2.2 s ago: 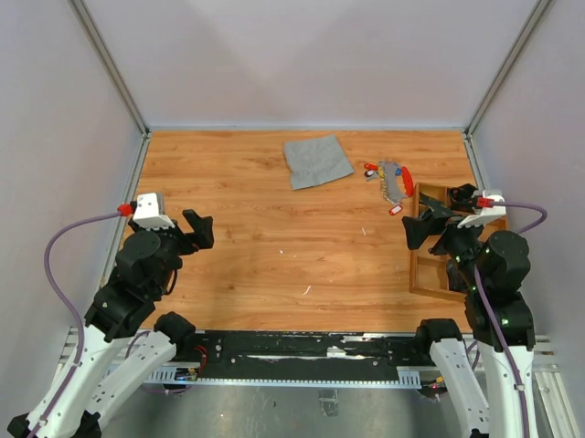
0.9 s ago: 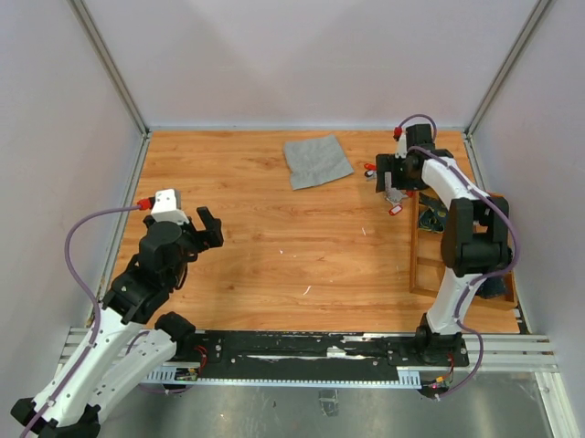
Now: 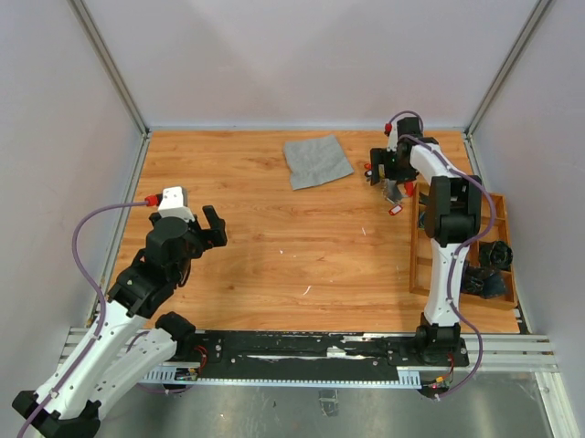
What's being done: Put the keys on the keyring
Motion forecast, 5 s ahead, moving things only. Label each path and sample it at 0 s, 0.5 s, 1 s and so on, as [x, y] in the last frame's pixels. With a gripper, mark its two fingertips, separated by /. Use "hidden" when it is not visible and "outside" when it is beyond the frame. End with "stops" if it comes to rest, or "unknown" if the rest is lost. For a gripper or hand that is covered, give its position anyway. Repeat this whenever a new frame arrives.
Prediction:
metal keyring holder with red handle and keys: [391, 184] [388, 191] [365, 215] [342, 239] [323, 259] stops
robot's right gripper: [373, 184]/[396, 184] [376, 199]/[389, 199] [352, 223]/[363, 220] [320, 271]/[336, 257] [342, 259]/[358, 252] [332, 272]/[341, 265] [316, 276]/[326, 270] [315, 273]/[324, 270] [315, 272]/[322, 269] [317, 273]/[323, 271] [319, 276]/[324, 274]

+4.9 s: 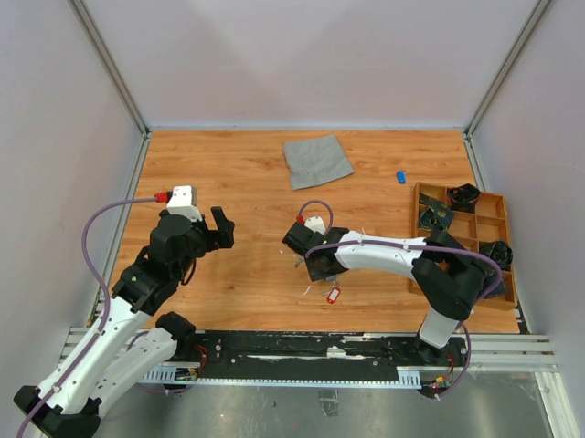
metal keyring holder with red handle and keys: [323, 259] [323, 259] [323, 259] [323, 259] [323, 259] [322, 262] [322, 264] [325, 262] [329, 270] [331, 276] [331, 282]
robot's left gripper: [199, 224]/[232, 222] [199, 224]/[232, 222] [199, 224]/[232, 222] [200, 224]/[232, 222] [200, 224]/[233, 222] [200, 224]/[233, 222] [219, 218]/[249, 221] [252, 213]/[272, 227] [289, 233]/[300, 262] [332, 251]/[337, 272] [346, 258]/[347, 270]
robot's right gripper: [319, 275]/[324, 274] [319, 275]/[323, 274] [320, 275]/[324, 274] [322, 279]/[328, 277] [324, 279]/[326, 279] [325, 264]/[326, 264] [336, 255]/[336, 254] [341, 254]/[341, 254] [345, 259]/[345, 259] [349, 267]/[349, 266] [356, 272]/[356, 271]

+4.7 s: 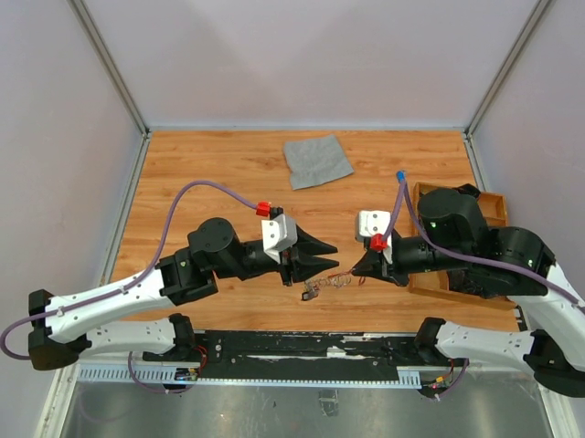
metal keyring holder with red handle and keys: [332, 282] [330, 283] [329, 282] [334, 281] [338, 280] [339, 278] [339, 275] [344, 274] [350, 273] stops
robot's left gripper: [337, 252]/[339, 263] [349, 262]/[350, 274] [351, 268]/[351, 273] [351, 271]/[351, 271] [351, 267]/[351, 267] [350, 258]/[350, 258] [349, 254]/[349, 254] [348, 253]/[348, 253] [341, 250]/[345, 262] [348, 256]/[350, 269] [351, 262]/[352, 270]
robot's right gripper: [353, 272]/[353, 271] [353, 270]/[353, 270] [351, 270]/[351, 269] [349, 271]/[349, 270] [351, 275]/[351, 263] [356, 271]/[358, 254] [350, 259]/[351, 251] [347, 254]/[347, 253] [351, 253]/[351, 253] [353, 262]/[353, 262] [352, 263]/[352, 262]

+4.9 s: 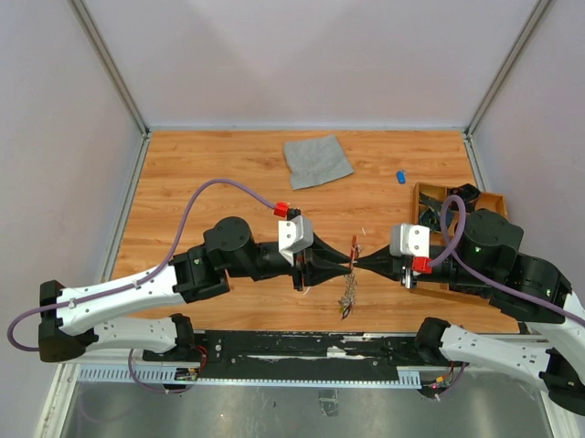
metal keyring holder with red handle and keys: [350, 276] [351, 277] [352, 276] [350, 275] [346, 274] [346, 271] [344, 266] [336, 262] [328, 264] [325, 270] [326, 272]
robot's left gripper: [351, 262]/[352, 270] [352, 262]/[352, 270] [351, 264]/[351, 264] [351, 260]/[351, 260] [351, 260]/[351, 260] [350, 254]/[351, 262] [332, 231]/[337, 256] [331, 242]/[332, 253] [329, 241]/[330, 249] [333, 246]/[334, 250] [336, 247]/[336, 247]
robot's right gripper: [352, 263]/[352, 262] [350, 263]/[350, 262] [350, 263]/[350, 263] [350, 267]/[350, 259] [353, 263]/[354, 258] [353, 257]/[353, 256] [357, 246]/[357, 245] [346, 235]/[346, 234] [335, 246]/[335, 245] [333, 249]/[333, 248] [338, 253]/[338, 245]

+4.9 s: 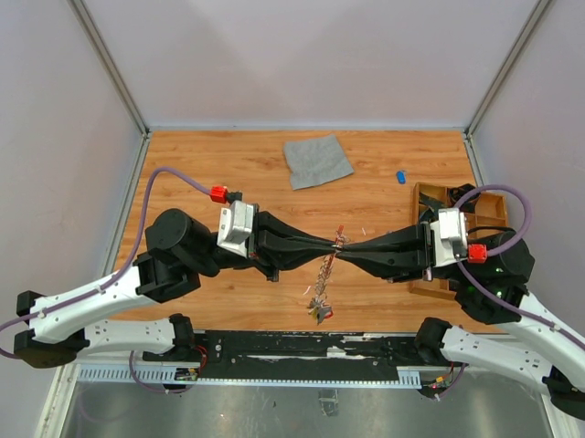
metal keyring holder with red handle and keys: [327, 273] [319, 263] [319, 265] [318, 267] [330, 266] [330, 262] [318, 256] [325, 261] [315, 257] [338, 257] [343, 267]
robot's left gripper: [335, 247]/[335, 247] [336, 234]/[336, 234] [337, 236]/[337, 236] [338, 242]/[338, 242] [337, 245]/[337, 245] [321, 231]/[323, 239] [321, 238]/[322, 244] [322, 236]/[323, 242] [310, 231]/[312, 244] [292, 221]/[299, 254] [311, 221]/[317, 265]
robot's right gripper: [335, 251]/[335, 247] [356, 250]/[357, 239] [343, 250]/[345, 238] [340, 248]/[342, 237] [336, 246]/[336, 245] [335, 247]/[335, 247] [333, 233]/[333, 233] [327, 239]/[327, 238] [333, 239]/[333, 239] [353, 243]/[354, 242] [360, 256]/[360, 255]

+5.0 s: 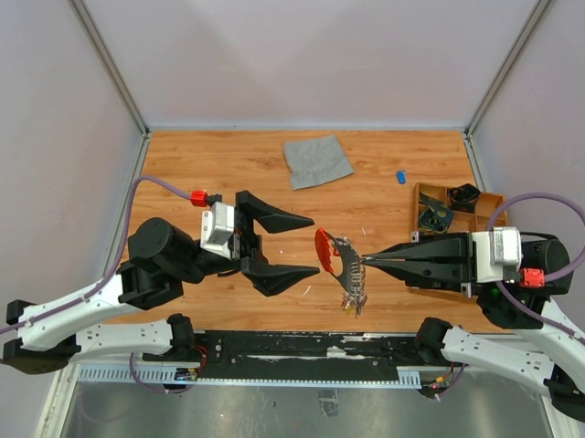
metal keyring holder with red handle and keys: [344, 267] [349, 273] [357, 277] [362, 278] [360, 280] [358, 287] [357, 294] [358, 300] [360, 301] [357, 294] [350, 284]
robot's left gripper: [313, 222]/[319, 267] [326, 231]/[327, 271] [331, 262]/[331, 262] [331, 266]/[331, 267] [331, 269]/[331, 269] [330, 271]/[330, 271] [332, 272]/[332, 273] [336, 274]/[336, 274] [340, 274]/[340, 274] [342, 251]/[342, 269] [316, 239]/[316, 264]
robot's right gripper: [361, 257]/[361, 256] [368, 264]/[368, 263] [378, 265]/[378, 265] [383, 265]/[383, 264] [385, 270]/[385, 269] [387, 287]/[387, 287] [388, 300]/[387, 299] [385, 316]/[385, 315] [380, 310]/[380, 310] [370, 295]/[370, 294] [357, 276]/[357, 275]

